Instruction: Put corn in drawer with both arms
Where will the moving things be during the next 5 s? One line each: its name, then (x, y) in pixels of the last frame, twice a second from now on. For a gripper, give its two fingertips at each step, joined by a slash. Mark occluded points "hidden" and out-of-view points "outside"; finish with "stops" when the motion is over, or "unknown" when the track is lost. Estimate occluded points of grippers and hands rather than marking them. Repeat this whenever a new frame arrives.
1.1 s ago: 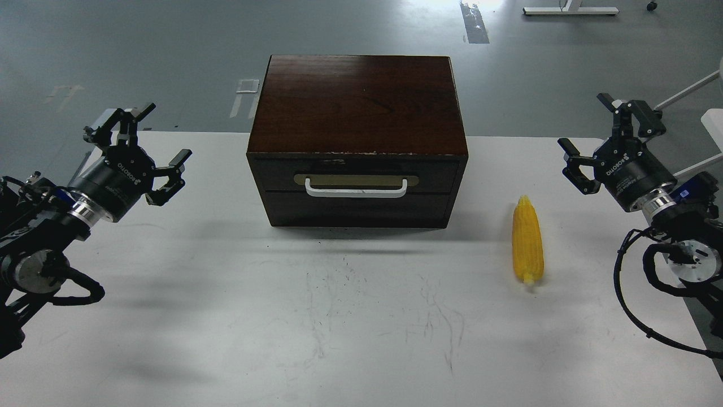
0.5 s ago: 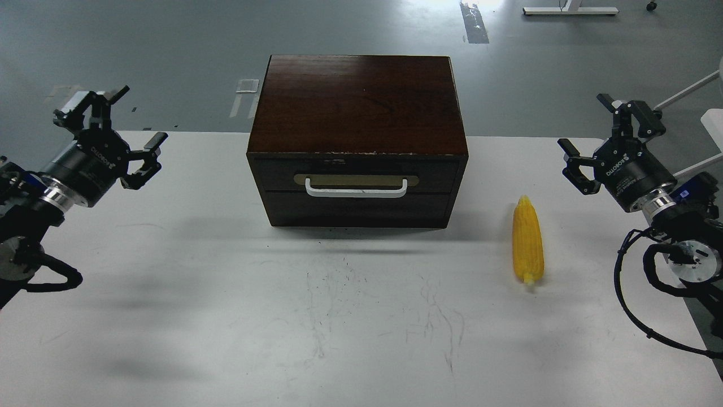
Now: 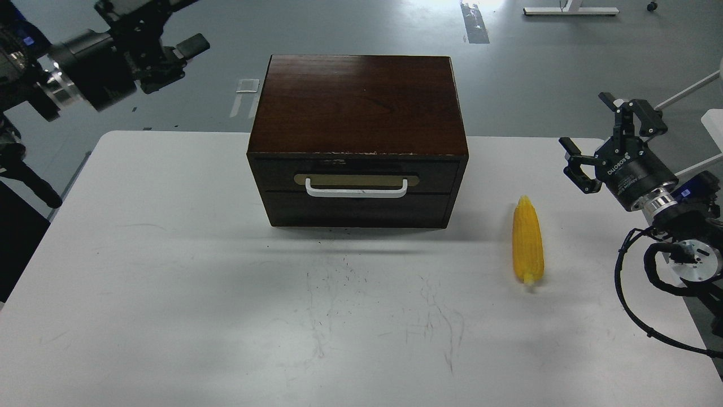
dark wooden drawer with white handle: (356, 176) (356, 176) (356, 176) (356, 176) (356, 176) (357, 181) (356, 196) (355, 203) stops
robot's left gripper: outside/(221, 36) (389, 175)/(364, 133) (389, 225)/(377, 175) (385, 228)/(371, 182) (381, 230)/(368, 185) (381, 246)/(369, 199) (386, 276)/(379, 224) (366, 287)/(362, 233) (419, 231)/(403, 174) (267, 12)/(284, 67) (178, 65)/(209, 112)
robot's right gripper: (604, 96)/(565, 137) (611, 94)/(573, 136) (612, 97)/(573, 138) (612, 99)/(573, 140) (613, 100)/(574, 141) (618, 98)/(579, 139) (621, 98)/(582, 139) (623, 98)/(583, 139) (629, 96)/(589, 137) (637, 94)/(596, 136) (668, 90)/(634, 137)

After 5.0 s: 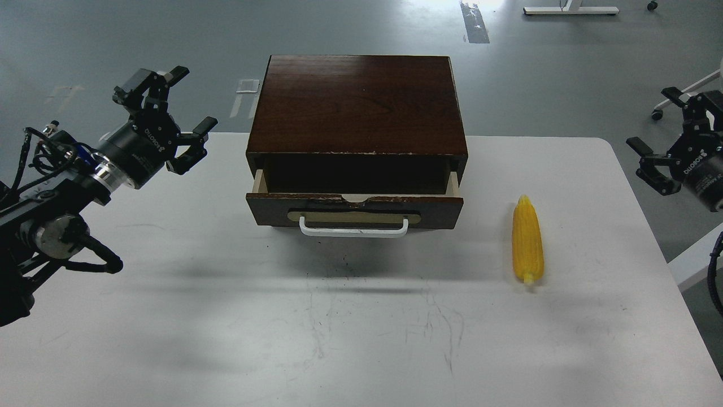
yellow corn cob: (528, 241) (528, 241) (528, 241) (526, 241) (523, 227) (513, 120) (392, 98) (334, 149) (339, 159) (350, 155) hidden
robot's left gripper: (179, 66)/(209, 112) (181, 65)/(211, 112) (182, 65)/(212, 112) (181, 65)/(211, 112) (180, 64)/(210, 111) (181, 64)/(211, 111) (177, 60)/(208, 108) (174, 59)/(205, 106) (168, 58)/(200, 105) (165, 52)/(198, 101) (175, 56)/(208, 104)
robot's right gripper: (667, 90)/(635, 137) (602, 160)/(620, 187) (536, 231)/(565, 241) (507, 237)/(533, 246) (517, 256)/(518, 256) (508, 119)/(510, 119) (393, 126)/(395, 124) (364, 176)/(366, 168) (369, 194)/(374, 157) (364, 151)/(384, 105) (476, 36)/(490, 68)

